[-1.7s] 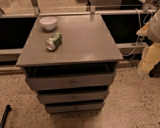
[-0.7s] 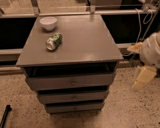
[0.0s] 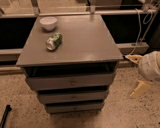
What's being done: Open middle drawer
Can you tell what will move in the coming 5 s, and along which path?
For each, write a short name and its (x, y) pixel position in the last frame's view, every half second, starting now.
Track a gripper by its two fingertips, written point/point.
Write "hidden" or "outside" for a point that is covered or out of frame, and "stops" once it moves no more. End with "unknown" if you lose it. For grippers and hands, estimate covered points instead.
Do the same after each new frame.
robot gripper: (125, 57)/(128, 97) (111, 70)/(111, 107) (106, 72)/(106, 109) (97, 78)/(97, 114) (91, 85)/(93, 119) (87, 89)/(93, 122) (89, 91)/(96, 122) (91, 94)/(100, 121) (94, 94)/(101, 119) (90, 91)/(97, 115) (88, 88)/(93, 111)

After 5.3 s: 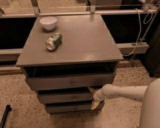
grey wooden drawer with knob: (73, 96) (73, 96) (73, 97) (73, 98) (73, 99) (73, 100) stops
robot gripper: (88, 87)/(92, 109) (87, 88)/(90, 105) (88, 91)/(89, 107) (89, 94)/(90, 112) (88, 96)/(90, 117) (88, 96)/(91, 121) (87, 94)/(92, 121) (87, 93)/(91, 118) (88, 95)/(91, 116) (88, 96)/(90, 115) (88, 99)/(90, 116)

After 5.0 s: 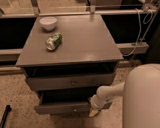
grey wooden drawer with knob: (73, 101) (73, 105) (74, 106) stops
robot gripper: (88, 99)/(90, 116) (87, 107)/(91, 125) (85, 109)/(90, 127) (83, 107)/(87, 123) (82, 104)/(84, 112) (81, 104)/(81, 106) (78, 105)/(79, 107) (76, 107)/(77, 109) (72, 107)/(73, 110) (70, 107)/(70, 109) (69, 109)/(70, 111)

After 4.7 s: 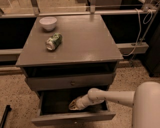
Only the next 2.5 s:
grey wooden drawer with knob: (74, 107) (74, 108) (74, 109) (74, 110) stops
robot gripper: (69, 107)/(70, 109) (69, 110)/(70, 112) (70, 113)/(71, 115) (71, 116)/(72, 118) (74, 117)/(74, 119) (77, 112)/(78, 114)

